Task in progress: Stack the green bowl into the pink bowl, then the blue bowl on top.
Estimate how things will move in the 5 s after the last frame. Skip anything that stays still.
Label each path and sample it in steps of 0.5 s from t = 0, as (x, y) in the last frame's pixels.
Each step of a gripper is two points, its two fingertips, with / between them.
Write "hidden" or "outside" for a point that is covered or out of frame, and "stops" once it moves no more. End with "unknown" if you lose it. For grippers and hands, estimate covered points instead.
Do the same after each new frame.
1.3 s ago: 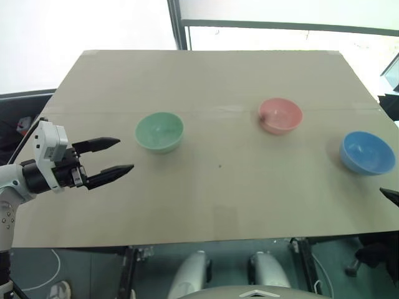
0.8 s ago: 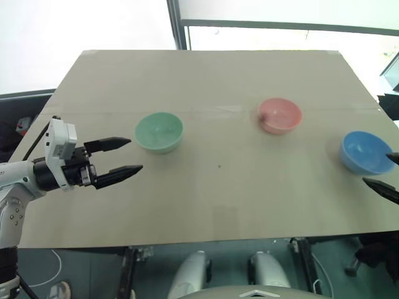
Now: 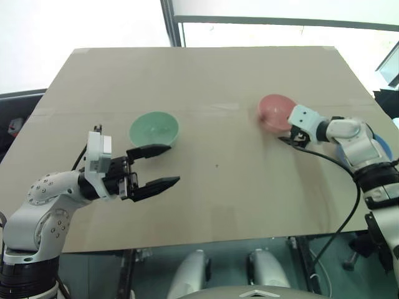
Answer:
pink bowl: (279, 113) (266, 136) (256, 154) stops
green bowl: (154, 131) (155, 132) (158, 131) (159, 130) (158, 130) (172, 129) (219, 131) (256, 139) (257, 153) stops
blue bowl: (364, 152) (364, 151) (367, 152) (368, 153) (367, 152) (367, 152) (366, 152) (365, 152) (365, 152) (368, 149) (319, 128)
left gripper: (171, 147)/(180, 178) (170, 152)/(180, 182) (166, 150)/(179, 177) (158, 140)/(175, 160) (159, 139)/(171, 151) (180, 142)/(186, 149) (219, 145)/(223, 155) (252, 142)/(253, 159) (222, 135)/(221, 159) (201, 134)/(204, 165) (199, 130)/(206, 164)
right gripper: (291, 123)/(277, 138) (269, 151)/(264, 160) (256, 163)/(253, 179) (270, 146)/(263, 172) (288, 137)/(275, 163) (297, 136)/(282, 161) (314, 136)/(293, 161) (328, 138)/(301, 162) (345, 143)/(321, 159) (353, 146)/(340, 156) (311, 138)/(299, 147)

